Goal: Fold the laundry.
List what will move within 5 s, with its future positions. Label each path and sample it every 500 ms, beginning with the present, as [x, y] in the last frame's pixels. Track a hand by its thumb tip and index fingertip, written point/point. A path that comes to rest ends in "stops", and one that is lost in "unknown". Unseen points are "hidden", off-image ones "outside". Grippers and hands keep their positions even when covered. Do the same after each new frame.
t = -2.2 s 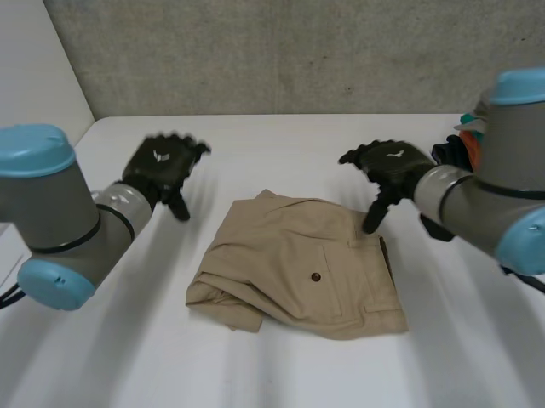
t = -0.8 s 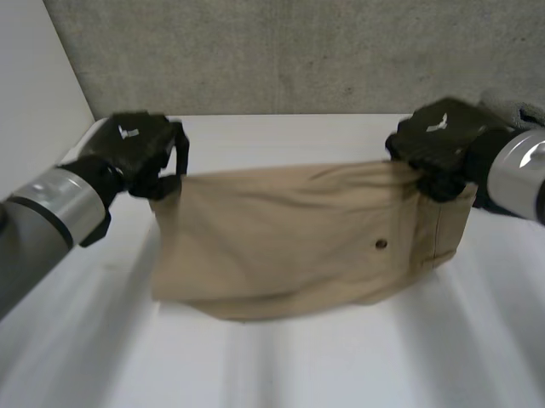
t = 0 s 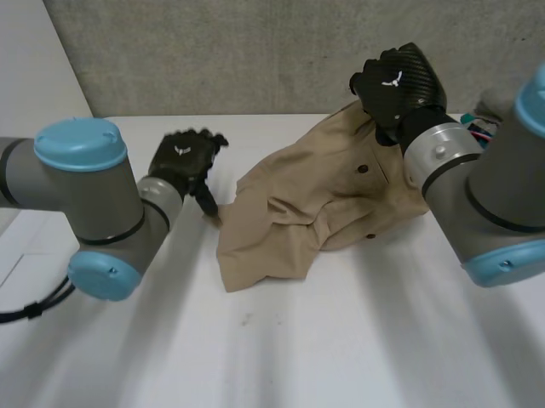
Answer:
khaki shorts: [319, 200] [329, 193] [332, 185] [311, 192] [291, 199] [275, 205] [279, 210] [278, 225] [272, 289] [268, 290] [266, 288]
left robot hand: [213, 213]/[227, 143] [227, 207]/[239, 156] [201, 156]/[203, 139] [191, 197]/[197, 171] [180, 238]/[190, 204] [174, 271]/[188, 229] [179, 272]/[194, 229] [166, 284]/[183, 248] [150, 337]/[182, 285] [164, 269]/[183, 229] [158, 268]/[172, 236]
right robot hand: [380, 136]/[357, 95] [392, 129]/[367, 86] [422, 127]/[400, 94] [403, 170]/[384, 140] [385, 213]/[367, 187] [371, 249]/[354, 226] [377, 258]/[358, 233] [388, 272]/[365, 246] [411, 338]/[379, 317] [403, 335]/[373, 309] [398, 323]/[369, 299]

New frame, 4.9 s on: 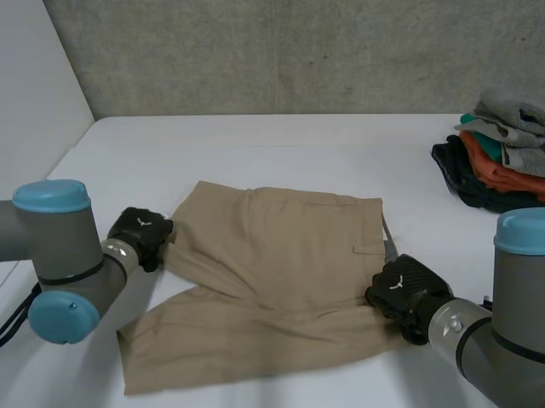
khaki shorts: [267, 289] [266, 286] [265, 285] [270, 276] [281, 262] [292, 248] [317, 251] [301, 256] [286, 266] [289, 267] [291, 269]
left robot hand: [158, 262]/[170, 236] [156, 295]/[179, 236] [170, 319]/[193, 268] [183, 304]/[203, 259] [187, 264]/[207, 208] [192, 225]/[210, 157] [190, 239]/[209, 162] [173, 242]/[190, 157] [181, 212]/[193, 122] [259, 272]/[271, 192] [268, 223]/[299, 141]
right robot hand: [399, 325]/[370, 301] [393, 318]/[364, 291] [396, 308]/[367, 280] [403, 298]/[374, 262] [407, 288]/[378, 239] [411, 278]/[382, 215] [454, 250]/[431, 209] [338, 284]/[307, 256] [273, 272]/[210, 201] [335, 279]/[300, 205] [341, 270]/[302, 191]

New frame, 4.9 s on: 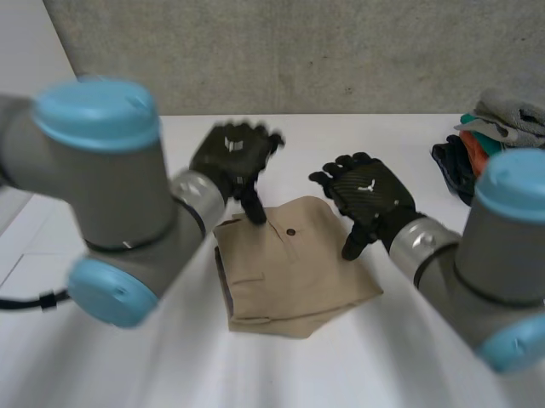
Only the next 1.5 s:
khaki shorts: [291, 269] [291, 269] [291, 250] [381, 61]
left robot hand: [260, 221]/[282, 140] [301, 229]/[366, 145] [298, 228]/[359, 143] [278, 153]/[345, 47]
right robot hand: [348, 256]/[311, 177] [310, 325]/[269, 248] [302, 275]/[275, 229] [409, 61]/[392, 13]

